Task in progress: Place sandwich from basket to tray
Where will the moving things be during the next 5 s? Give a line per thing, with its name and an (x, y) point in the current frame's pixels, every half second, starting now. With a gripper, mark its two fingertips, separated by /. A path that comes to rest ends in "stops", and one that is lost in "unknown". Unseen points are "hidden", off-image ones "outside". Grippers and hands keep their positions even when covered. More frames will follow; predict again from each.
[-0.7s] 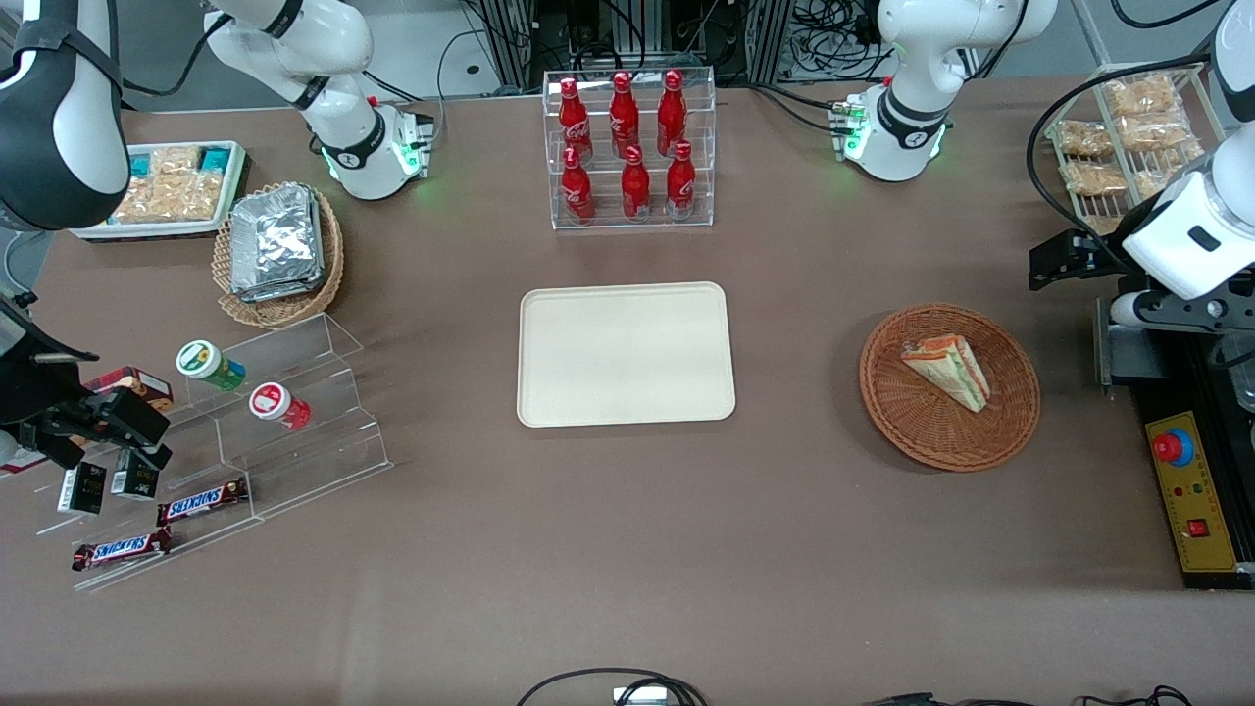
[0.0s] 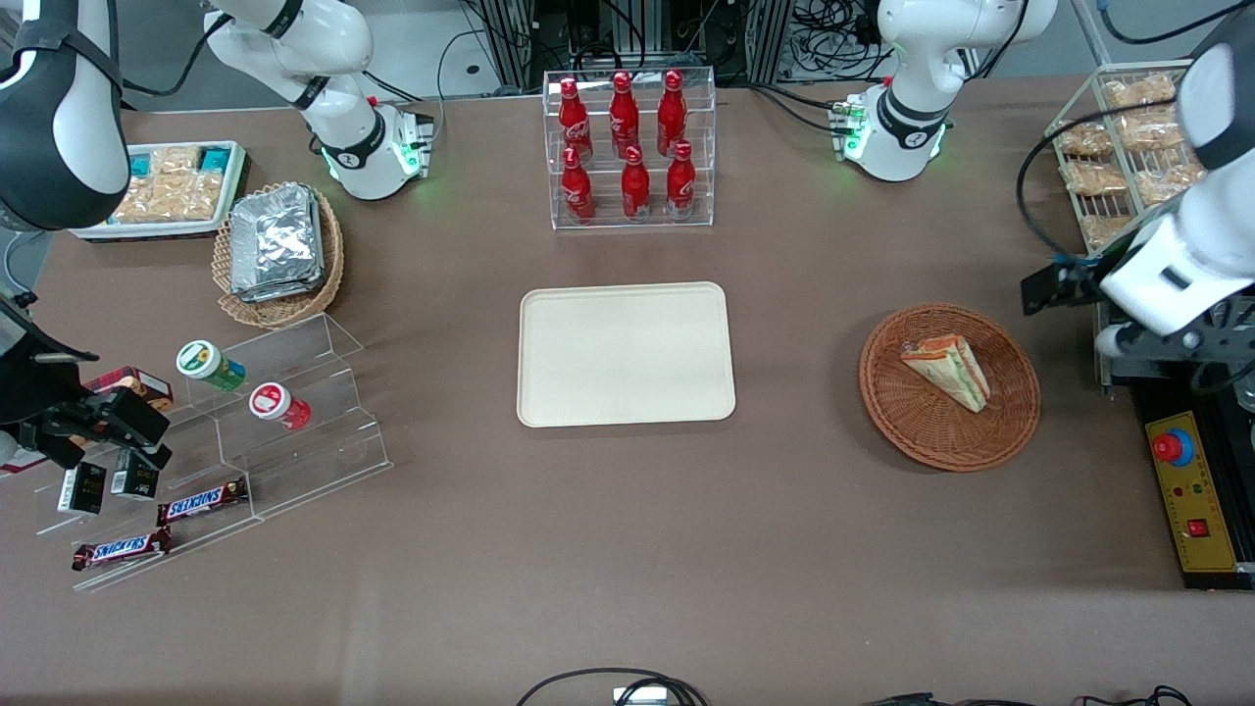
wrapped triangular sandwich: (949, 369) (949, 369) (949, 369) (949, 369) (949, 369) (949, 369) (950, 370) (966, 364) (944, 361) (880, 364) (809, 354)
gripper: (1030, 307)/(1110, 309) (979, 356)/(1044, 344) (952, 372)/(1004, 348) (935, 375)/(978, 347) (940, 373)/(979, 344) (932, 381)/(965, 349) (935, 375)/(951, 359) (951, 364)/(959, 357) (959, 352)/(970, 346) (875, 346)/(887, 343) (797, 321)/(810, 322)

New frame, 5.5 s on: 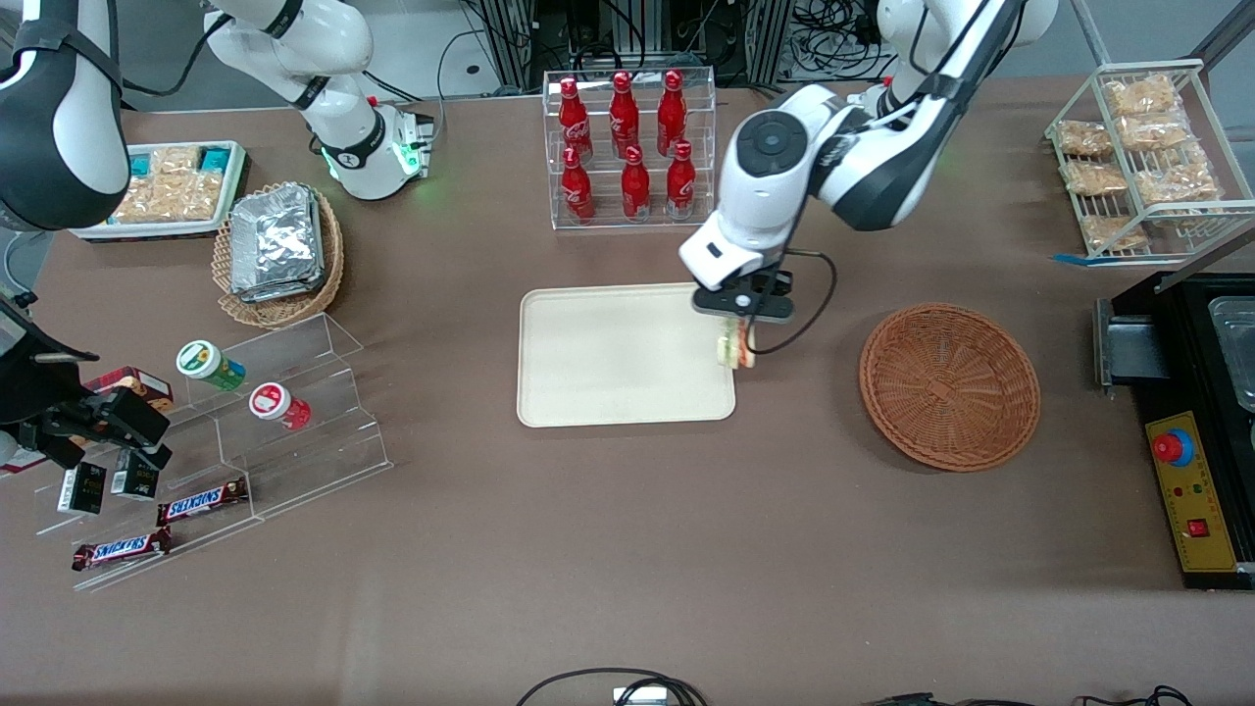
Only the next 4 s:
wrapped triangular sandwich: (737, 339) (694, 338) (680, 339) (681, 339) (684, 339) (686, 337) (678, 329) stops
gripper: (730, 305)/(743, 307) (684, 309)/(696, 310) (675, 316)/(684, 317) (674, 318)/(687, 319) (657, 318)/(702, 322) (650, 343)/(703, 336) (696, 375)/(751, 354) (772, 406)/(827, 371) (852, 388)/(914, 356)

